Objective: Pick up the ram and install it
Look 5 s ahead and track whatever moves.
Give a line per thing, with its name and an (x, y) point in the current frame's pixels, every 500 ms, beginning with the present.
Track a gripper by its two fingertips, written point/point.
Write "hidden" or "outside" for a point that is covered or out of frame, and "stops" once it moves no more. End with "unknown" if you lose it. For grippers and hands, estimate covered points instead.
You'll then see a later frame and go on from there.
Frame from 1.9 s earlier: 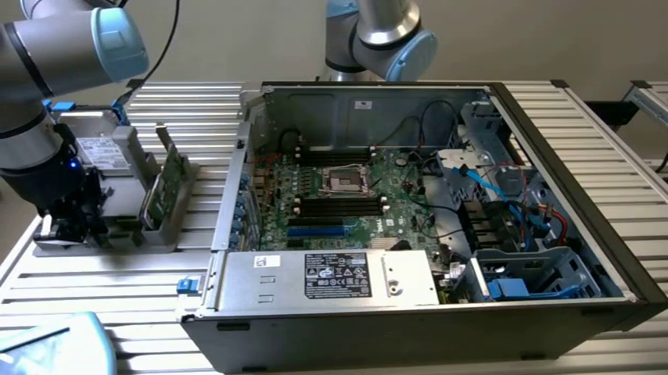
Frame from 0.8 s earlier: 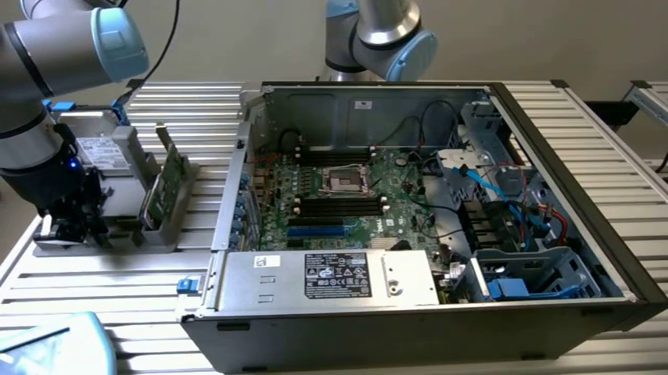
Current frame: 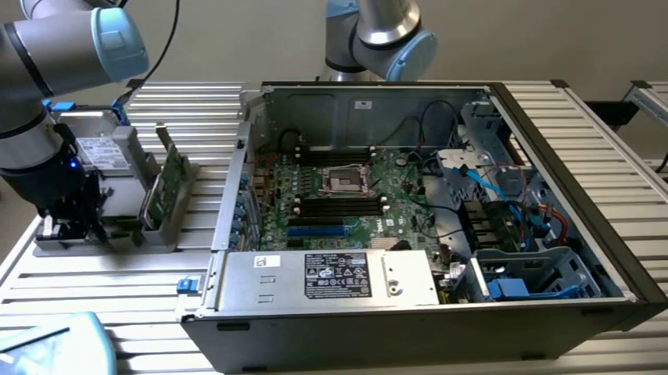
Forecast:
green RAM stick: (88, 239) (88, 239) (88, 239) (88, 239) (85, 236) (80, 231) (74, 222) (75, 214) (81, 205) (87, 196) (99, 188)
gripper: (97, 236)/(95, 241) (96, 238)/(95, 240) (96, 238)/(95, 240) (96, 238)/(95, 240) (95, 236)/(94, 238) (90, 229)/(89, 231) (84, 221)/(83, 223) (83, 213)/(82, 215) (90, 205)/(89, 207) (100, 196)/(99, 199) (111, 187)/(110, 190)

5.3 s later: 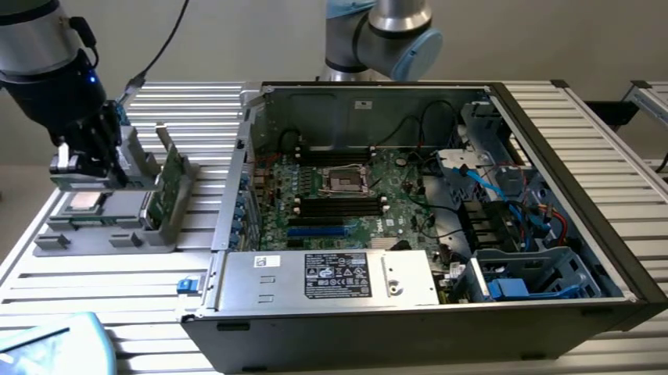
green RAM stick: (106, 182) (117, 173) (127, 162) (139, 152) (150, 143) (162, 139) (174, 135) (186, 131) (200, 128) (217, 126) (236, 125)
gripper: (118, 182)/(117, 184) (129, 172)/(128, 174) (140, 162)/(140, 164) (153, 151)/(152, 153) (166, 141)/(165, 143) (179, 134)/(178, 136) (190, 131)/(189, 133) (201, 129)/(200, 131) (216, 127)/(216, 129) (233, 125)/(233, 127) (252, 124)/(252, 126)

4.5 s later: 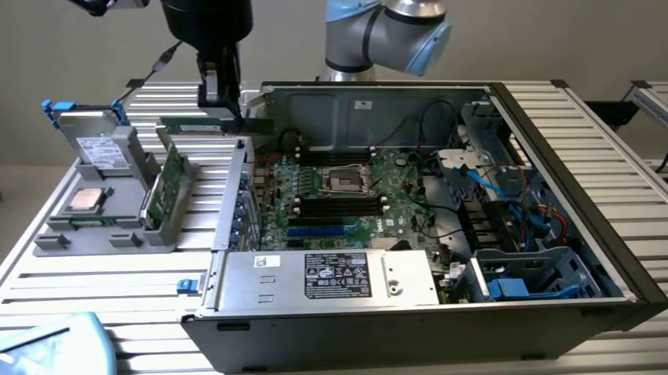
green RAM stick: (217, 126) (236, 125) (256, 124) (275, 123) (294, 121) (312, 121) (328, 121) (335, 122) (339, 123) (343, 125) (346, 126)
gripper: (233, 125)/(233, 127) (252, 124)/(252, 126) (270, 123)/(270, 125) (289, 122)/(289, 124) (307, 120)/(307, 123) (325, 120)/(326, 122) (343, 119)/(344, 121) (349, 119)/(349, 121) (350, 121)/(350, 123) (355, 123)/(355, 125) (361, 124)/(362, 126)

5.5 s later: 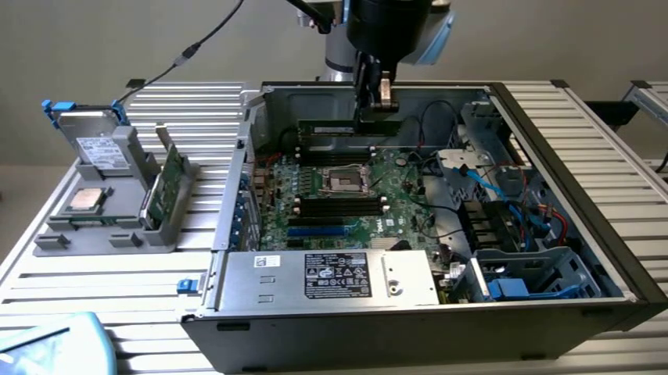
green RAM stick: (350, 128) (350, 129) (350, 129) (350, 130) (350, 130) (349, 133) (348, 137) (348, 142) (347, 147) (346, 152) (345, 156)
gripper: (361, 127)/(362, 129) (361, 128)/(362, 130) (361, 128)/(362, 130) (361, 128)/(362, 130) (361, 128)/(362, 130) (361, 131)/(361, 133) (360, 136)/(360, 137) (359, 140)/(359, 142) (358, 145)/(359, 147) (358, 150)/(358, 152) (357, 155)/(358, 157)

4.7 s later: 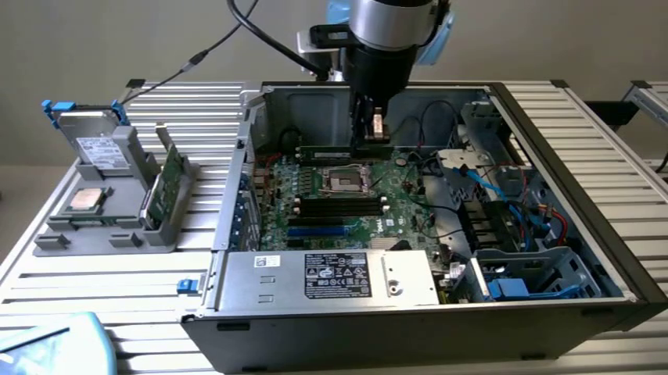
green RAM stick: (345, 153) (345, 158) (345, 162) (344, 167) (344, 172) (343, 177) (343, 181) (343, 185) (342, 189) (342, 194) (341, 198)
gripper: (357, 152)/(358, 154) (357, 157)/(357, 159) (356, 161)/(357, 163) (356, 166)/(356, 168) (355, 170)/(356, 172) (355, 175)/(355, 177) (354, 179)/(355, 181) (354, 183)/(354, 185) (354, 188)/(354, 189) (353, 192)/(353, 194) (353, 196)/(353, 198)

